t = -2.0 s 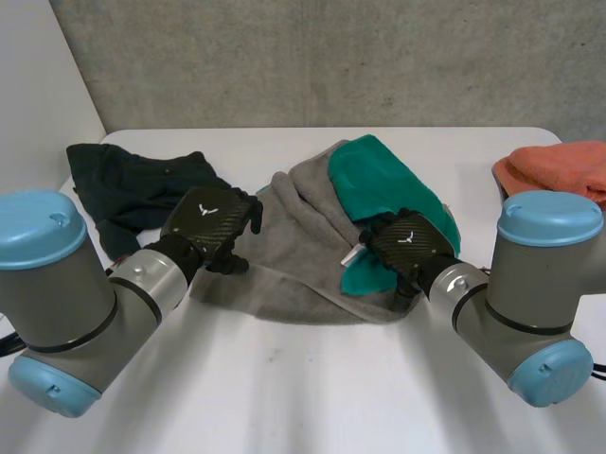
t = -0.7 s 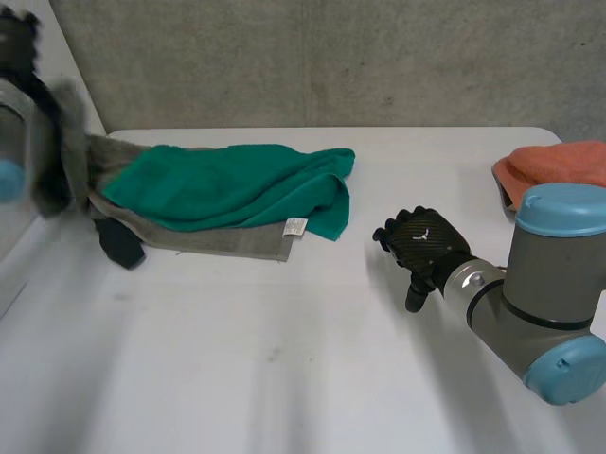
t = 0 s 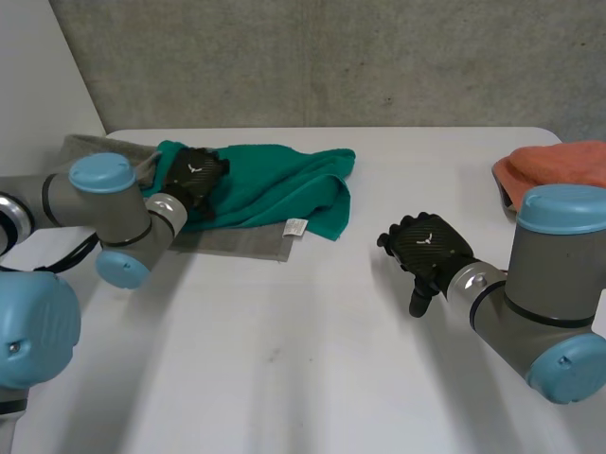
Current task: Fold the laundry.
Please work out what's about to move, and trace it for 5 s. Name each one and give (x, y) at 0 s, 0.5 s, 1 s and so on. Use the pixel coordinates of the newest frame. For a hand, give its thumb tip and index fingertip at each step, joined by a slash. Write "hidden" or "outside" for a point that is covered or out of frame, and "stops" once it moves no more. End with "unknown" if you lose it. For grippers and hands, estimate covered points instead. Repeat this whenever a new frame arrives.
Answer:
gray towel: (175, 199) (175, 199) (175, 199) (175, 199) (175, 199) (175, 199) (172, 195) (128, 161) (98, 184) stops
green towel: (248, 187) (251, 187) (252, 187) (265, 184) (324, 172) (342, 263) (336, 260) (333, 259) (333, 259) (333, 259) (329, 253)
left robot hand: (210, 216)/(226, 170) (208, 198)/(224, 152) (221, 212)/(240, 155) (222, 177)/(236, 137) (345, 94)/(346, 64) (321, 249)/(346, 157) (179, 204)/(198, 148) (96, 122)/(91, 74) (118, 175)/(125, 105) (314, 308)/(345, 228) (301, 236)/(313, 204)
right robot hand: (416, 313)/(380, 242) (425, 310)/(389, 241) (436, 304)/(404, 235) (440, 305)/(407, 236) (485, 240)/(467, 159) (451, 282)/(419, 203) (374, 323)/(331, 247) (388, 324)/(349, 249) (399, 313)/(362, 239) (437, 308)/(415, 234) (378, 311)/(387, 241)

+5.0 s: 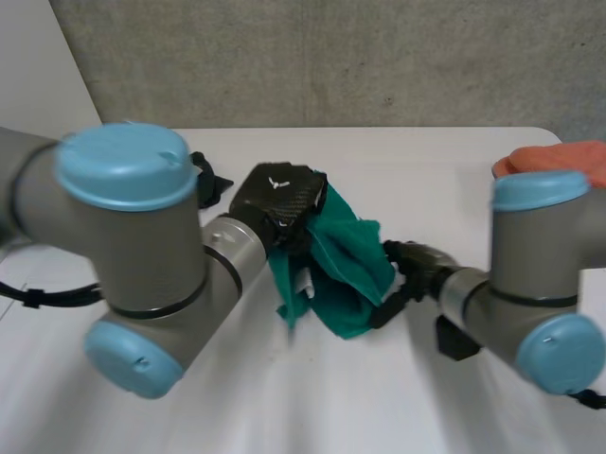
green towel: (329, 257) (324, 208) (365, 310) (361, 300) (334, 127) (319, 58) (322, 132) (325, 205) (344, 295) (362, 131) (346, 153)
left robot hand: (307, 242)/(320, 210) (231, 163)/(237, 134) (223, 313)/(238, 287) (214, 291)/(225, 267) outside outside outside (151, 278)/(159, 257) (139, 359)/(162, 335) (141, 94)/(150, 75) (166, 156)/(177, 134)
right robot hand: (375, 323)/(385, 250) (407, 168)/(407, 137) (417, 310)/(373, 253) (450, 326)/(428, 287) outside outside outside (522, 282)/(501, 257) (568, 341)/(524, 312) outside (536, 197)/(523, 178)

